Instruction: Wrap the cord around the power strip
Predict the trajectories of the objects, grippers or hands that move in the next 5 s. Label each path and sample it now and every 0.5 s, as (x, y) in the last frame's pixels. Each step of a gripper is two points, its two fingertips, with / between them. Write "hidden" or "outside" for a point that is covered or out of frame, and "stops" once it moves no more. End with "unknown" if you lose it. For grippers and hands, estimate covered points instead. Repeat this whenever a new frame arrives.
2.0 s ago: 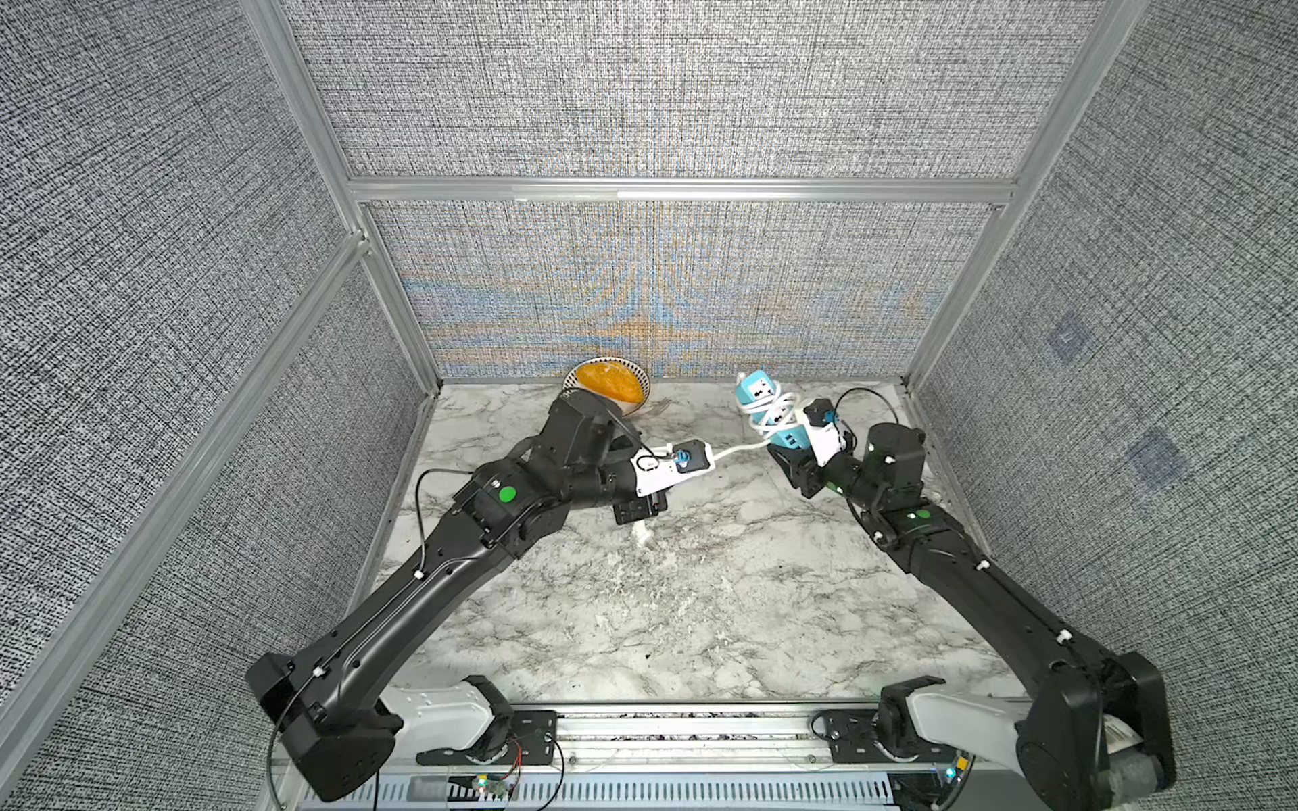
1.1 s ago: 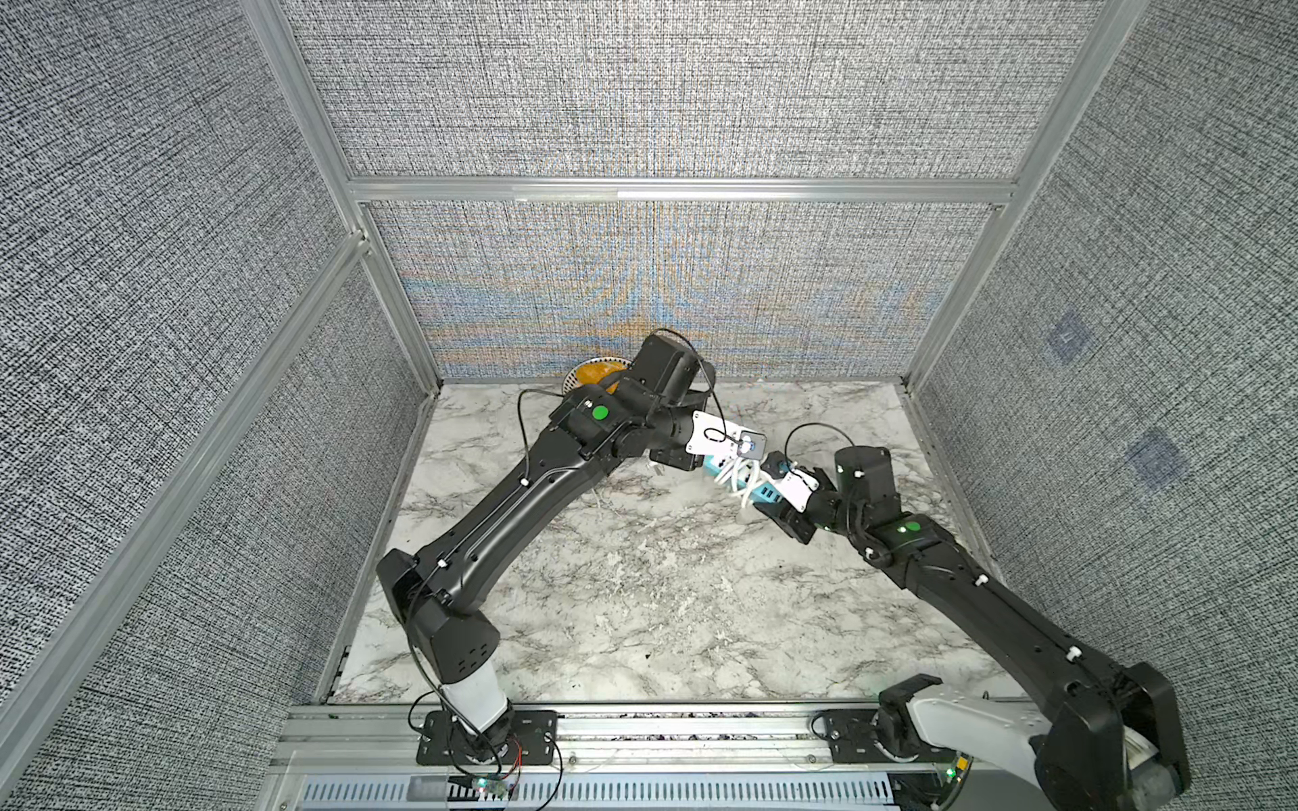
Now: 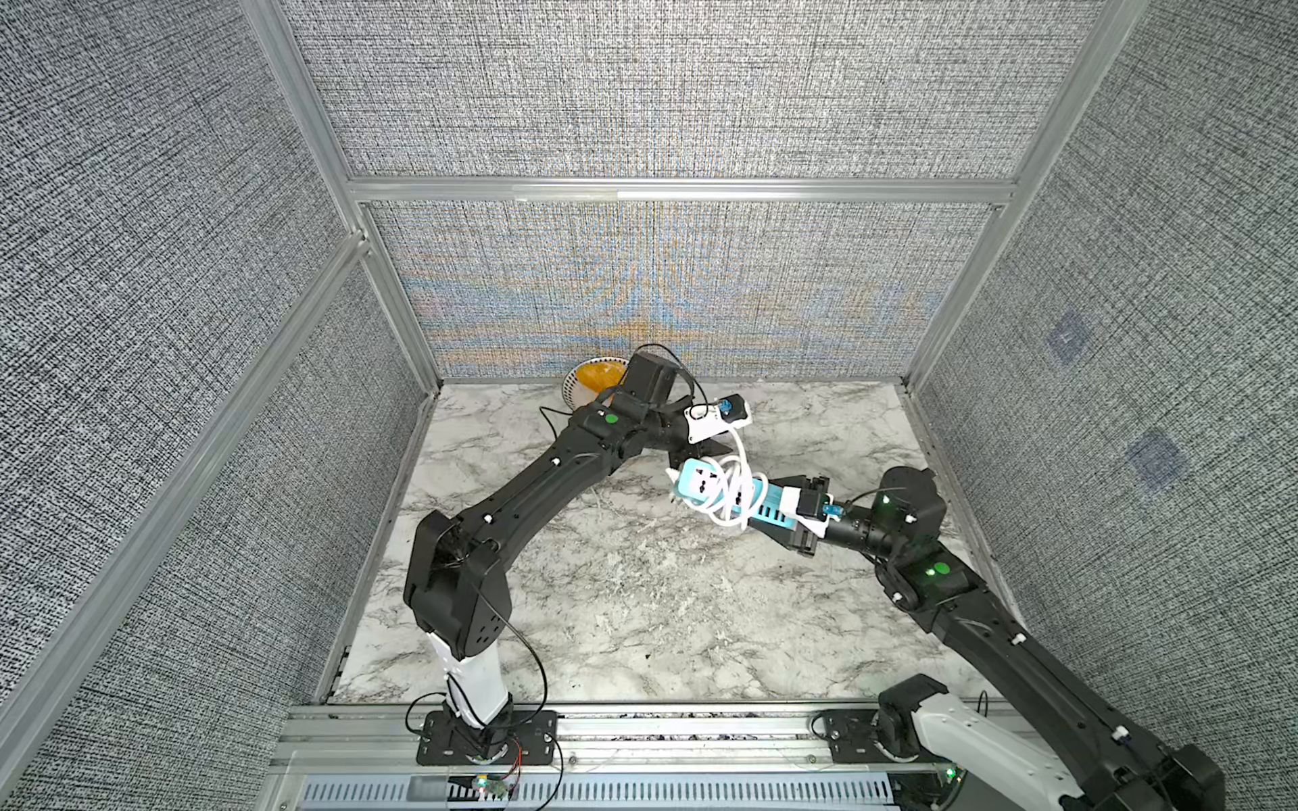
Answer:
blue power strip: (736, 497) (744, 491) (756, 464) (768, 440) (777, 426) (779, 422) (780, 418) (774, 419) (761, 432) (763, 429) (766, 404)
white power cord: (726, 487) (732, 481) (747, 456) (764, 436) (775, 424) (775, 420) (775, 416) (768, 416) (756, 429) (760, 426) (764, 400)
robot's left gripper: (726, 431)/(730, 450) (720, 430)/(731, 452) (724, 452)/(727, 458) (735, 479)/(736, 481) (729, 473)/(730, 476) (725, 461)/(729, 464) (731, 479)/(733, 482) (733, 482)/(735, 486) (718, 481)/(718, 485) (705, 491)/(706, 506) (707, 489)/(716, 512)
robot's right gripper: (741, 517)/(749, 483) (745, 510)/(755, 477) (753, 496)/(768, 465) (763, 459)/(785, 436) (775, 455)/(800, 435) (790, 456)/(817, 440) (787, 444)/(814, 429) (772, 439)/(798, 425) (761, 462)/(784, 446) (773, 460)/(797, 444) (775, 432)/(801, 414)

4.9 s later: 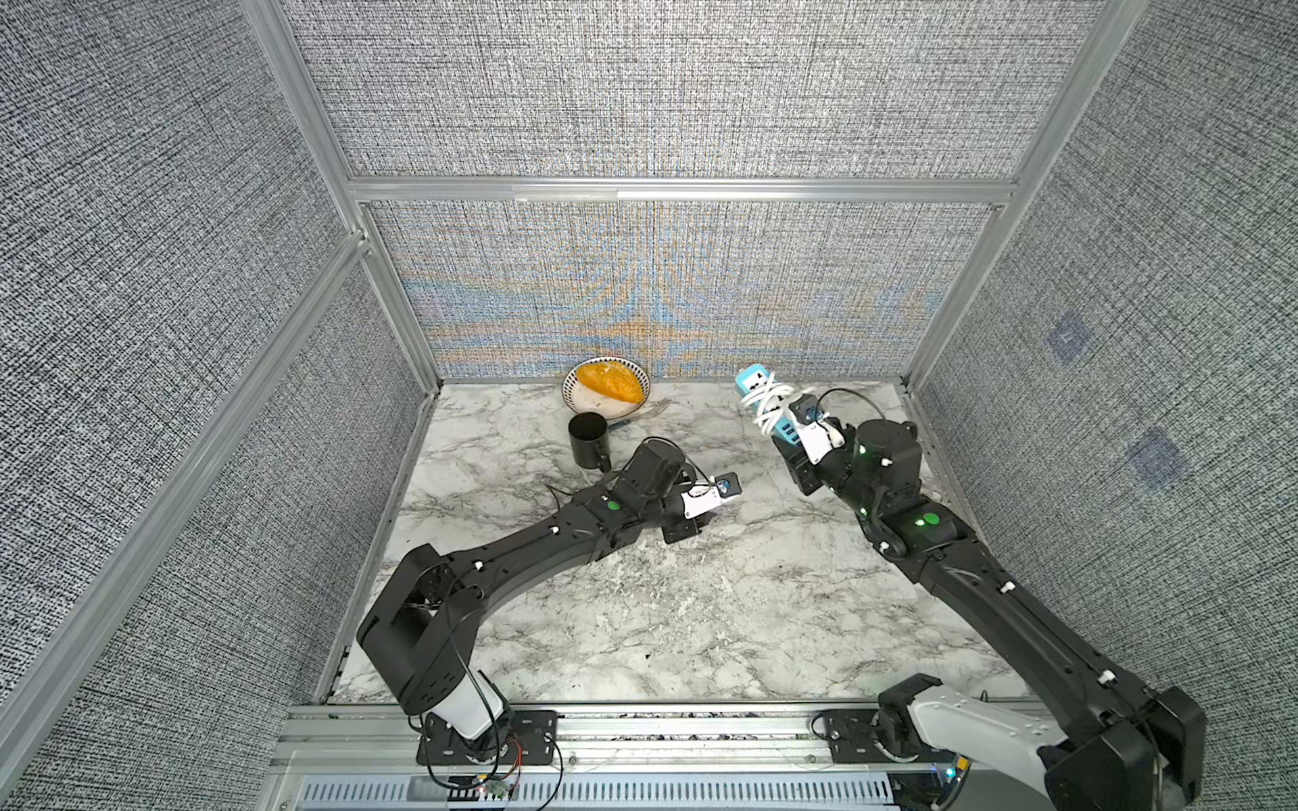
blue power strip: (771, 405) (748, 398) (732, 392) (726, 390) (729, 389) (746, 384) (738, 406) (722, 451) (717, 495) (715, 525) (717, 529)
white power cord: (769, 401) (746, 396) (730, 392) (724, 390) (727, 390) (743, 388) (734, 408) (716, 447) (707, 491) (702, 520) (704, 523)
robot's left gripper: (707, 495)/(713, 515) (685, 485)/(712, 522) (691, 462)/(728, 500) (703, 440)/(735, 467) (712, 446)/(729, 461) (707, 460)/(718, 474) (692, 463)/(699, 482) (685, 461)/(686, 482) (689, 444)/(687, 464) (691, 463)/(688, 481) (697, 472)/(697, 489)
robot's right gripper: (775, 437)/(800, 419) (769, 417)/(793, 396) (742, 422)/(764, 395) (730, 423)/(751, 395) (731, 422)/(752, 394) (746, 413)/(770, 390) (752, 434)/(774, 414) (738, 478)/(754, 455) (726, 523)/(733, 494) (723, 553)/(724, 521) (724, 549)/(728, 519)

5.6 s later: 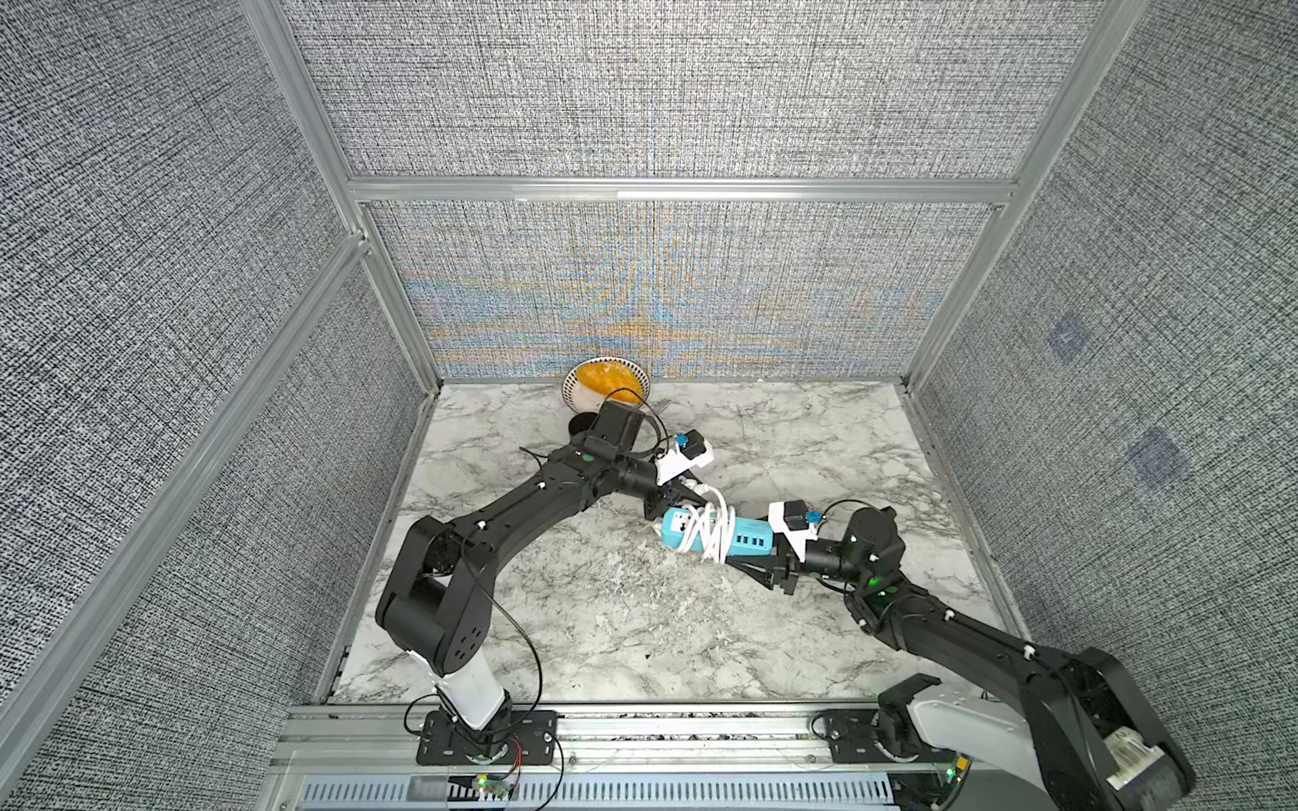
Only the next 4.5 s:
blue power strip: (720, 533) (705, 543) (690, 555) (680, 552) (677, 547) (679, 534) (689, 520) stops
white power cord: (706, 527) (692, 539) (680, 551) (670, 548) (669, 541) (672, 526) (687, 510) stops
robot's left gripper: (707, 493)/(709, 506) (697, 504)/(701, 517) (677, 498)/(687, 522) (647, 474)/(669, 513) (590, 447)/(626, 479) (570, 448)/(612, 476) (549, 466)/(595, 490) (517, 473)/(569, 485) (482, 459)/(536, 460) (488, 498)/(538, 498)
robot's right gripper: (724, 555)/(729, 528) (713, 564)/(715, 537) (701, 575)/(702, 549) (690, 573)/(692, 548) (680, 567)/(689, 545) (678, 572)/(701, 534) (692, 577)/(719, 538) (710, 556)/(745, 520) (786, 469)/(834, 458) (811, 506)/(860, 495)

